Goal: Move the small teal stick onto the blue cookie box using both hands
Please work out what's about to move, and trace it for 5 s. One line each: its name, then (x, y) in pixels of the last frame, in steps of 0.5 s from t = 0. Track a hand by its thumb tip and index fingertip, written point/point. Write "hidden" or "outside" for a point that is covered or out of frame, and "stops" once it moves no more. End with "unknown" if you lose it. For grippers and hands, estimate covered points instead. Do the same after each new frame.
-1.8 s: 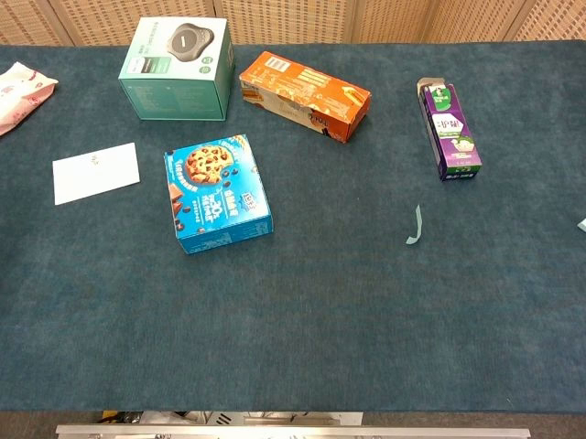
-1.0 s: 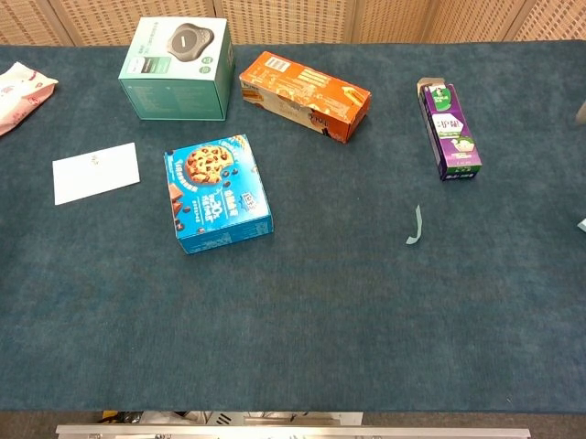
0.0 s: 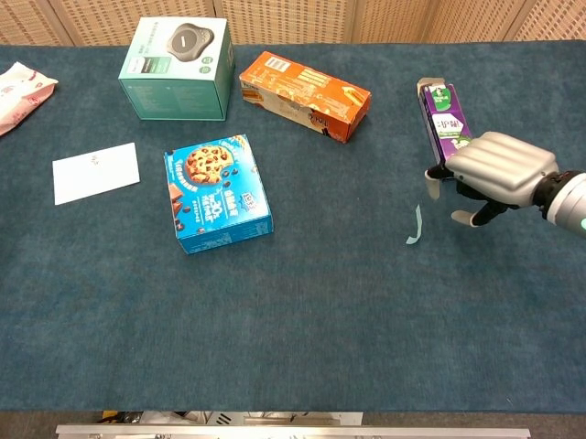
small teal paper strip: (418, 226) (418, 226) (420, 226) (421, 226) (420, 226) (415, 219) (378, 173) (313, 158) (267, 159) (239, 165) (226, 172)
right robot hand: (452, 215)/(434, 198) (433, 220)/(418, 207) (431, 224)/(419, 213) (429, 224)/(421, 217) (428, 221)/(425, 218) (426, 215)/(425, 212) (391, 168)/(389, 165) (325, 151)/(322, 148) (279, 151)/(275, 149) (251, 157)/(246, 155) (237, 164)/(233, 162)

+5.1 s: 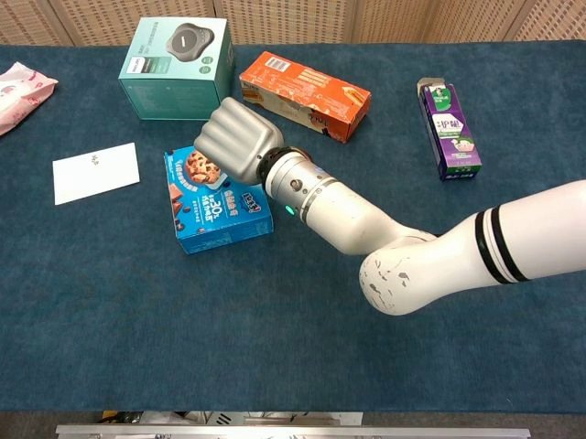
left robot hand: outside outside outside outside (0, 136)/(12, 91) (42, 157)/(88, 117) (96, 174)/(144, 145) (138, 182)/(182, 159) (168, 188)/(212, 169) (178, 197)/(220, 182) (177, 204)/(218, 190)
right robot hand: (235, 165)/(231, 163) (240, 168)/(234, 165) (271, 178)/(203, 120) (370, 133)/(343, 102) (499, 119)/(489, 102) outside outside outside outside outside outside

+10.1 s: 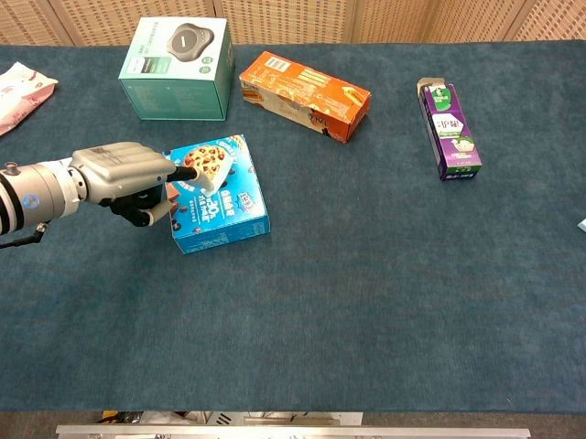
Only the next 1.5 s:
left robot hand: (170, 203)/(211, 189) (164, 198)/(206, 182) (114, 162)/(157, 134) outside

